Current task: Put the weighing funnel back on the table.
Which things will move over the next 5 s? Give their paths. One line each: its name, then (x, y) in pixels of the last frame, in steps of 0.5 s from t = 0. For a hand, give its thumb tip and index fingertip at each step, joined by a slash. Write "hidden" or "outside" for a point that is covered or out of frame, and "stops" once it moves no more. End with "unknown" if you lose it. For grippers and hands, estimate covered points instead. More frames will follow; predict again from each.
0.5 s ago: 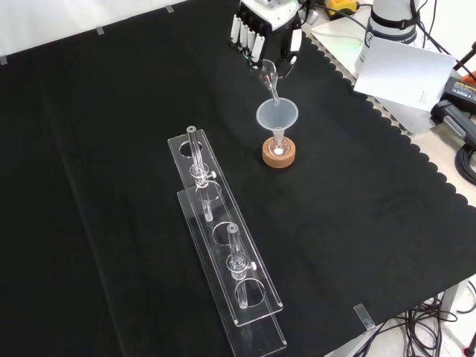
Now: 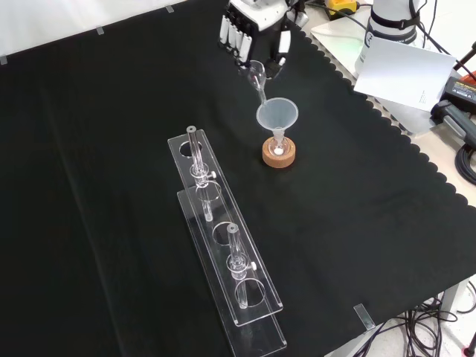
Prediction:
clear glass weighing funnel: (258, 79) (238, 77) (218, 76) (201, 77) (193, 90) (193, 106) (198, 116) stops
five-fingered robot hand: (268, 77)/(246, 71) (248, 75)/(226, 70) (228, 74)/(206, 69) (211, 76)/(189, 71) (203, 89)/(182, 86) (203, 104)/(182, 101) (207, 115)/(187, 113) (210, 116)/(188, 116) (216, 111)/(178, 110) (220, 103)/(172, 99) (221, 93)/(167, 86)

